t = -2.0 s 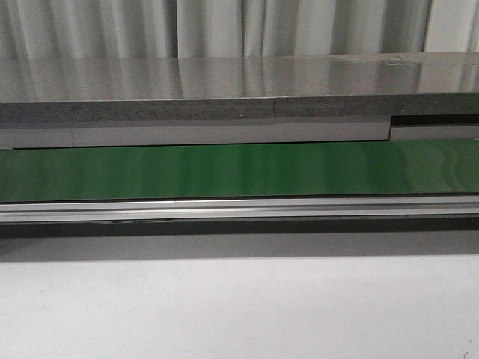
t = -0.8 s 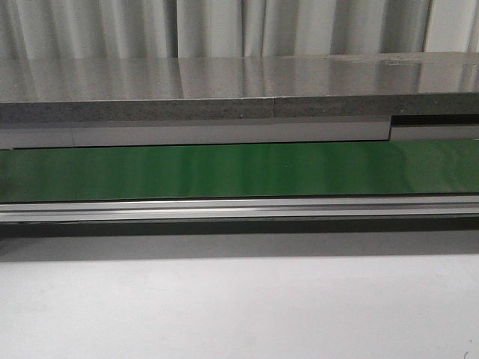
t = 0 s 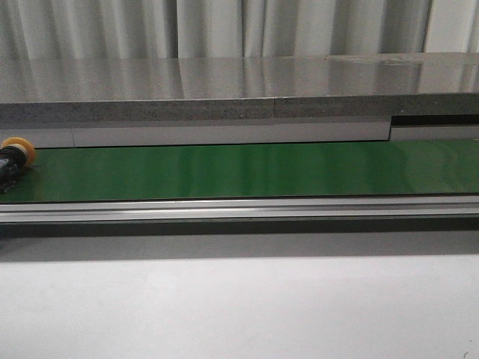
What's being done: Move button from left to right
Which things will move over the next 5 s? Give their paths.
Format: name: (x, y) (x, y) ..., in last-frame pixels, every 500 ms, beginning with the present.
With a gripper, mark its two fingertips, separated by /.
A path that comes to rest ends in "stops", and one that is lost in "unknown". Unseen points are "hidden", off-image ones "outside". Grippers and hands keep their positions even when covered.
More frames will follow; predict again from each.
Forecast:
black push button with yellow cap: (5, 165) (40, 165) (74, 164) (108, 164) (145, 163) (181, 162) (218, 161) (254, 161) (290, 160) (320, 159) (346, 159)
robot's right gripper: outside outside outside outside outside outside outside outside outside (388, 98)/(438, 104) (364, 130)/(411, 134)

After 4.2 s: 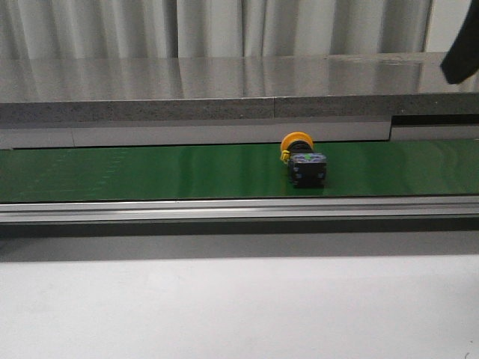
black push button with yellow cap: (304, 159) (330, 159) (356, 159) (382, 159) (439, 79) hidden hidden hidden hidden hidden hidden
robot's right gripper: (458, 70)/outside (371, 119)/(419, 124) (363, 141)/(408, 145) (367, 170)/(400, 171) (419, 96)/(455, 94) outside outside outside outside outside outside

